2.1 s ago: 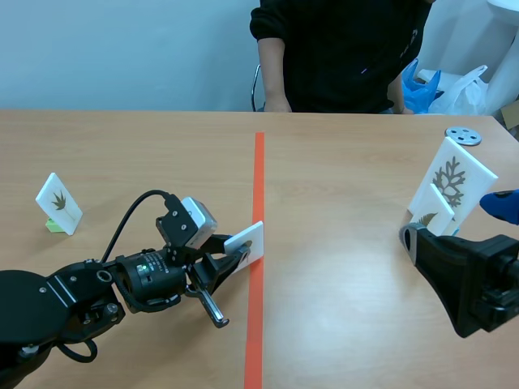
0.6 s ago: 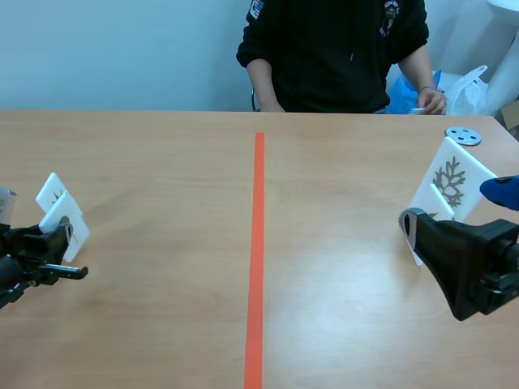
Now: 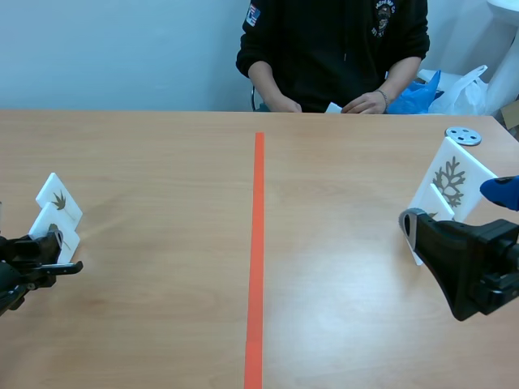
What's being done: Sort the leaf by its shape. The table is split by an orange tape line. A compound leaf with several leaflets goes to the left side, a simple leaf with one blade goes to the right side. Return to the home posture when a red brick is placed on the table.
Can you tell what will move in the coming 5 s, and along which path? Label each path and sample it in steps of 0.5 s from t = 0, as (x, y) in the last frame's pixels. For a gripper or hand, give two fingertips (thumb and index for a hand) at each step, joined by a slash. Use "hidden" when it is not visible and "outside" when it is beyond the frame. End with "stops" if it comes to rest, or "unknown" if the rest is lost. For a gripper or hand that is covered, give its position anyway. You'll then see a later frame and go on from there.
white card with ginkgo leaf: (334, 120) (332, 119) (328, 95) (324, 71) (305, 77) (259, 203) (256, 249) stops
hand on the left: (306, 114)/(301, 123) (319, 115)/(314, 122) (321, 97)/(320, 105) (323, 78)/(326, 87) (306, 87)/(310, 100) (264, 203)/(232, 218) (295, 246)/(208, 249) (290, 162)/(252, 163) (280, 118)/(272, 125) outside outside
hand on the right: (341, 111)/(347, 115) (339, 108)/(341, 113) (358, 96)/(361, 105) (378, 85)/(381, 97) (392, 114)/(397, 124) outside outside outside (362, 62)/(361, 73) outside outside
robot's left gripper: (52, 236)/(53, 236) (37, 236)/(66, 232) (17, 186)/(66, 181) (86, 183)/(138, 207) (132, 196)/(187, 239) (131, 202)/(186, 244) (137, 223)/(190, 269) (131, 250)/(179, 286) (157, 257)/(201, 289) (198, 240)/(236, 277) (231, 226)/(266, 267)

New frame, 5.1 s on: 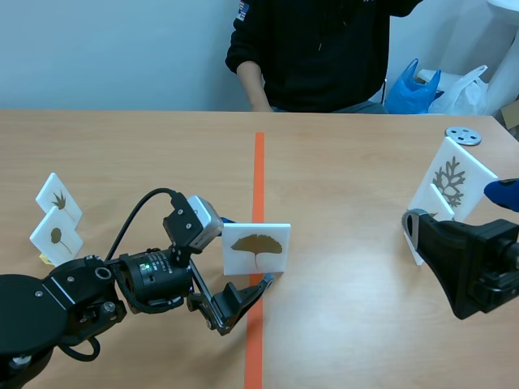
white card with ginkgo leaf: (256, 249) (256, 249) (255, 250) (202, 246) (148, 242) (74, 253) (30, 289) (25, 287) (24, 292) stops
hand on the right: outside outside outside outside (439, 109)/(448, 109) (469, 117)/(486, 118) (433, 122)/(447, 128) outside outside (339, 116)/(342, 123) (341, 118)/(345, 126)
robot's left gripper: (236, 232)/(269, 273) (246, 242)/(266, 267) (251, 247)/(252, 248) (233, 219)/(234, 219) (177, 230)/(178, 231) (69, 261)/(70, 261) (22, 287)/(24, 287) (23, 282)/(28, 281) outside/(40, 271) outside/(38, 192) (71, 155)/(139, 187)

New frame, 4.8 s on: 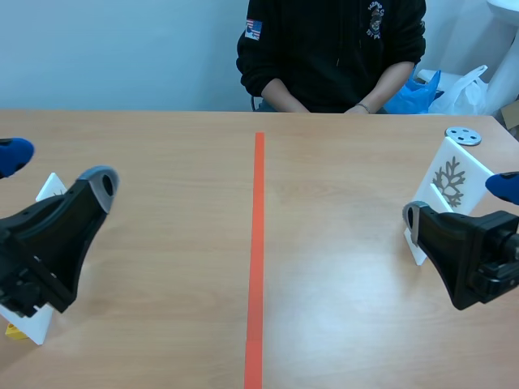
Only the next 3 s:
red and green brick flower: hidden hidden (264, 175) (260, 217) (261, 228) stops
hand on the left: outside outside (286, 189)/(265, 161) (284, 234)/(263, 209) (290, 249)/(220, 225) (296, 143)/(235, 124) outside
robot's left gripper: (34, 152)/(106, 171) (108, 190)/(174, 228) (129, 201)/(197, 237) (129, 201)/(197, 237) (130, 202)/(198, 238) (127, 207)/(196, 247) (127, 207)/(196, 247)
robot's right gripper: (414, 208)/(490, 184) (410, 214)/(484, 186) (406, 224)/(479, 195) stops

